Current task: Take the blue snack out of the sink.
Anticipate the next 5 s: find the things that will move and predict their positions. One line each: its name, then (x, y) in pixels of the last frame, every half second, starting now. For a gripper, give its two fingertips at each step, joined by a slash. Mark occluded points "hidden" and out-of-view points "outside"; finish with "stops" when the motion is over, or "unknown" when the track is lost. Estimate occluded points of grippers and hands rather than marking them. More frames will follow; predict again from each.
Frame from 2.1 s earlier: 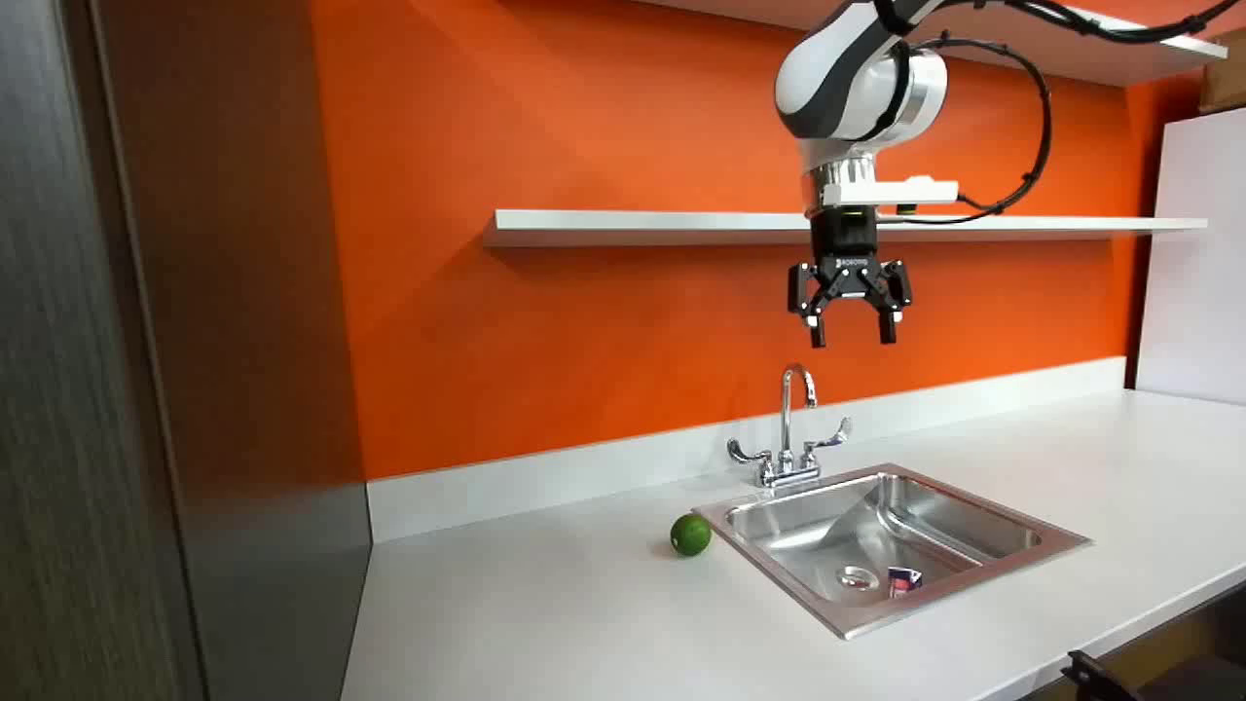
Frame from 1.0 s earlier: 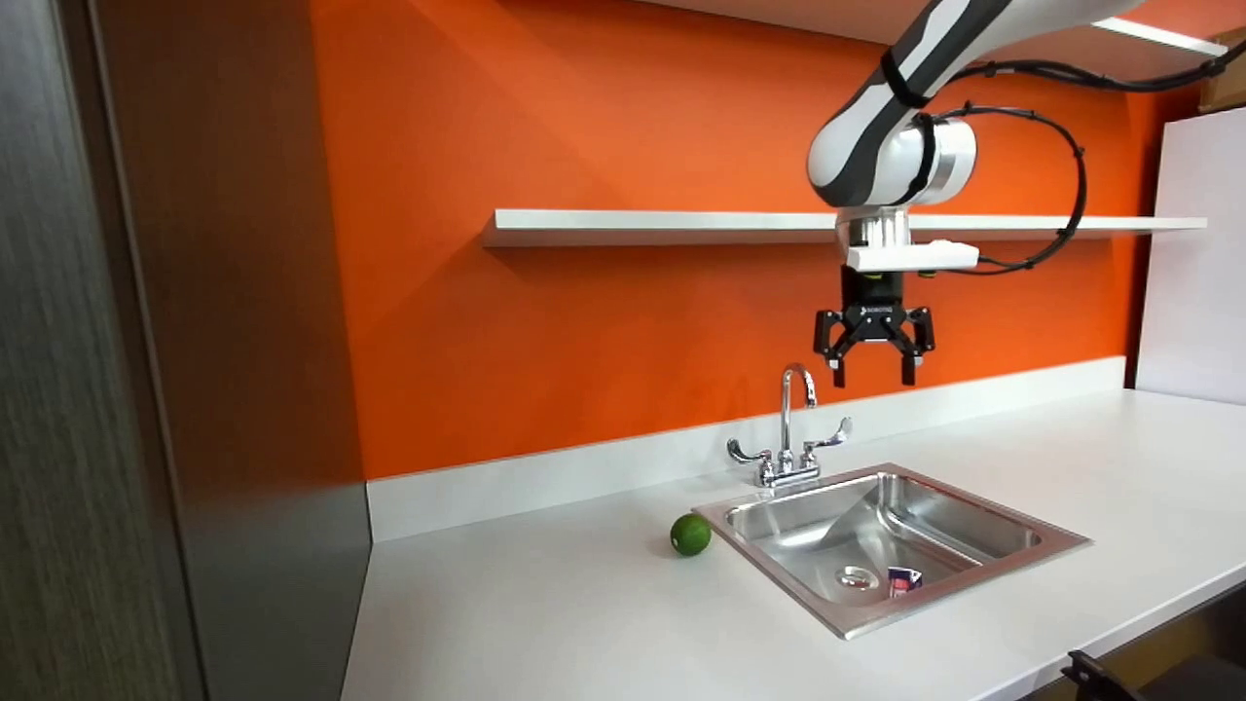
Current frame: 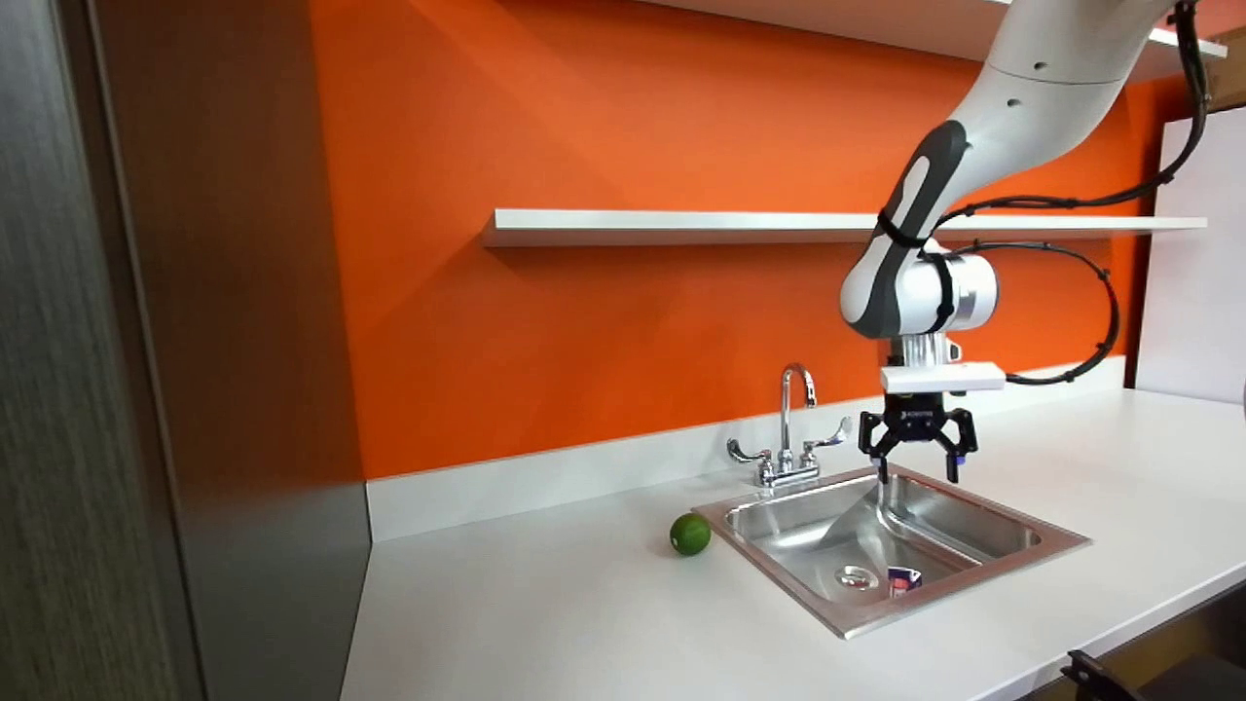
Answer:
gripper: (950, 480)/(887, 482) (944, 509)/(884, 513) (940, 525)/(881, 529) (939, 525)/(880, 529) (942, 538)/(884, 542) (941, 557)/(882, 560) (940, 571)/(880, 574) (948, 584)/(888, 587) (950, 591)/(889, 595) stops

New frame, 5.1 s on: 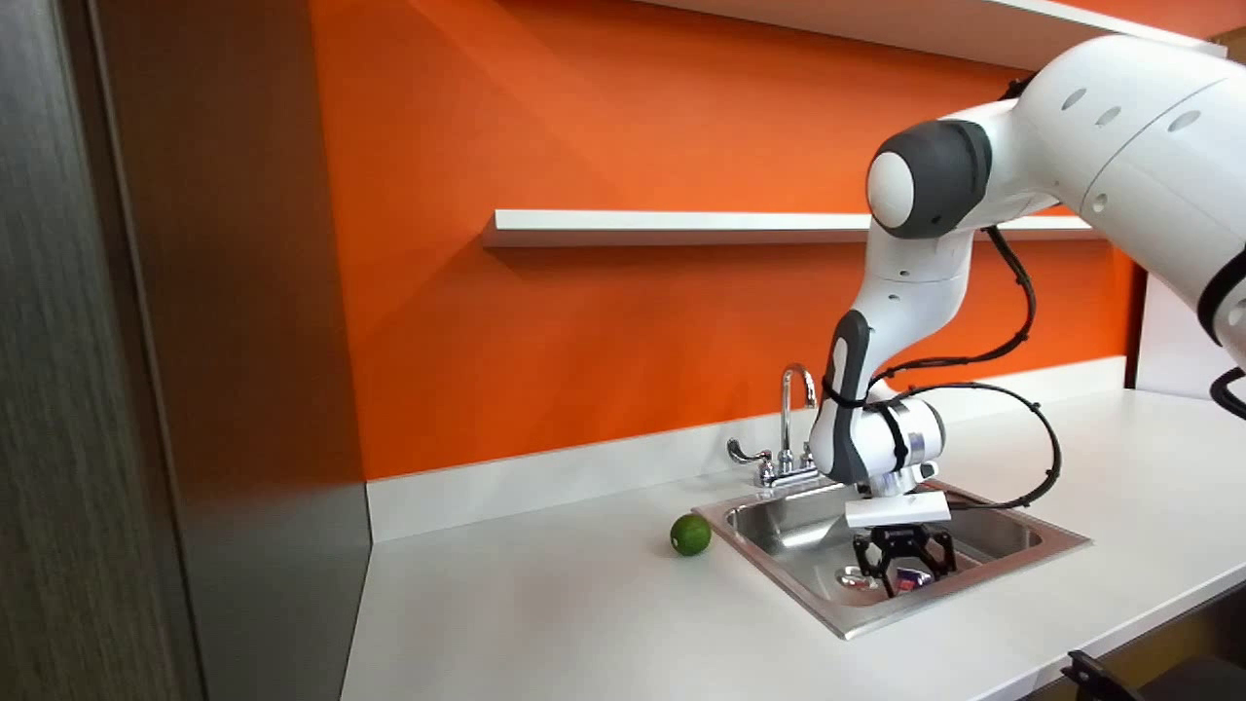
blue protein snack bar: (913, 592) (908, 590) (902, 588) (879, 548) (861, 516) (838, 498) (794, 526) (763, 553) (754, 573) (753, 584) (752, 587)
gripper: (940, 597)/(895, 600) (924, 600)/(904, 601) (917, 593)/(899, 595) (889, 552)/(872, 553) (871, 517)/(854, 519) (844, 495)/(828, 499) (790, 517)/(776, 525) (753, 548)/(741, 558) (746, 570)/(737, 581) (750, 572)/(733, 594) (751, 536)/(720, 569)

